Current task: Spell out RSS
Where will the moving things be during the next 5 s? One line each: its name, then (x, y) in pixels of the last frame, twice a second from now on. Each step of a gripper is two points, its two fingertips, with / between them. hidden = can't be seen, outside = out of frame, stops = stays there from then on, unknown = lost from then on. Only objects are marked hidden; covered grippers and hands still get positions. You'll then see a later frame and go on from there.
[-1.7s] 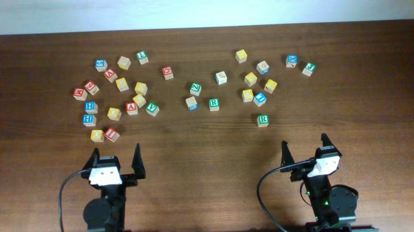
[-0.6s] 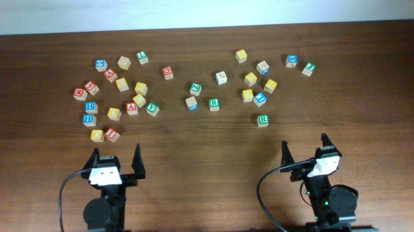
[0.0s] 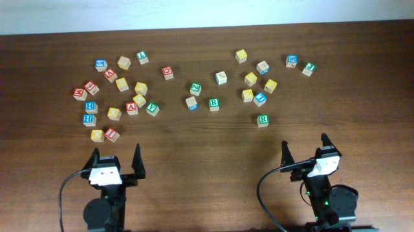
green R block: (214, 104) (214, 104) (214, 104) (214, 104) (214, 104) (214, 104) (214, 104) (214, 104) (214, 104) hidden (213, 113)
robot's right gripper: (284, 142)/(317, 137) (263, 157)/(282, 144) (276, 166)/(293, 138) (279, 134)/(306, 107) (235, 95)/(264, 84) (202, 102)/(227, 92) (206, 104)/(228, 102) (207, 106)/(223, 103) (206, 105)/(217, 103) (208, 106)/(215, 105) (203, 120)/(210, 119)

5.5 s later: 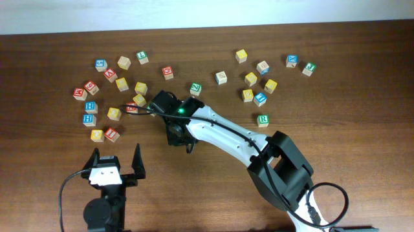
robot's right gripper: (181, 138)/(187, 138) (179, 138)/(188, 137) (177, 141)/(188, 137) (181, 139)/(193, 134) (182, 143)/(189, 140) (179, 139)/(185, 138) (175, 139)/(188, 138) (175, 127)/(192, 124) (225, 72)/(256, 76) (242, 78)/(272, 80) (234, 66)/(261, 58)

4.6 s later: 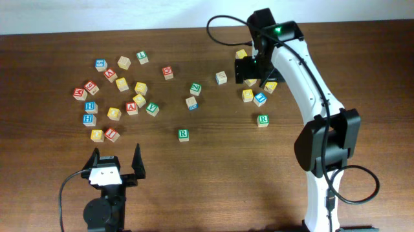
yellow S block: (250, 79) (250, 79) (250, 79) (250, 79) hidden hidden (215, 104) (201, 134) stops
robot's right gripper: (240, 80)/(269, 79) (234, 69)/(259, 58) (242, 77)/(258, 70) (242, 82)/(255, 76) (245, 82)/(251, 79) (246, 83)/(250, 82) (216, 94)/(219, 93) (197, 134)/(201, 133) stops

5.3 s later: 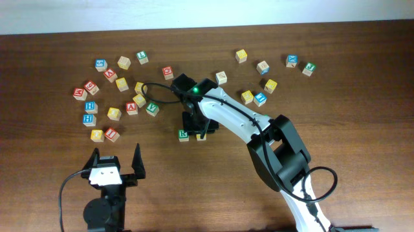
robot's left gripper: (98, 149)/(134, 147) (98, 149)/(134, 147) (98, 149)/(134, 147) (98, 149)/(134, 147) (98, 149)/(134, 147) (98, 149)/(134, 147) (98, 149)/(134, 147) (132, 143)/(168, 168) (106, 119)/(150, 138) (108, 117)/(144, 118) (100, 119)/(132, 110)
robot's right gripper: (194, 133)/(203, 132) (199, 105)/(212, 104) (272, 68)/(304, 74) (303, 89)/(337, 97) (346, 92)/(376, 112) stops

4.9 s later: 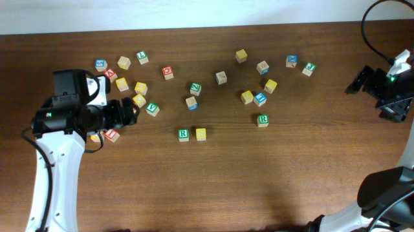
robot's left gripper: (104, 119)/(136, 111) (90, 124)/(121, 108) (99, 126)/(128, 110) (100, 117)/(128, 103) (88, 81)/(121, 70) (95, 85)/(125, 72) (116, 75)/(144, 65) (119, 79)/(147, 71) (128, 87)/(153, 82) (128, 86)/(150, 81) (128, 82)/(148, 80)

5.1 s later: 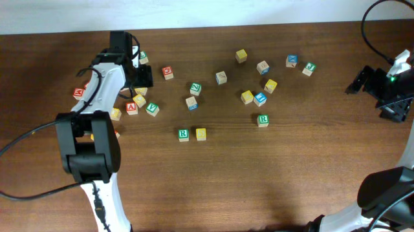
yellow S block: (141, 89) hidden (155, 90) (165, 91) (168, 90) (168, 90) hidden hidden hidden (169, 90) hidden
robot's left gripper: (128, 83)/(149, 81) (137, 88)/(149, 88) (148, 92)/(157, 90) (164, 94)/(169, 88) (163, 97)/(172, 88) (148, 75)/(172, 77) (162, 81)/(177, 94) (162, 81)/(174, 93) (162, 85)/(174, 98) (161, 88)/(175, 99) (163, 83)/(176, 94)

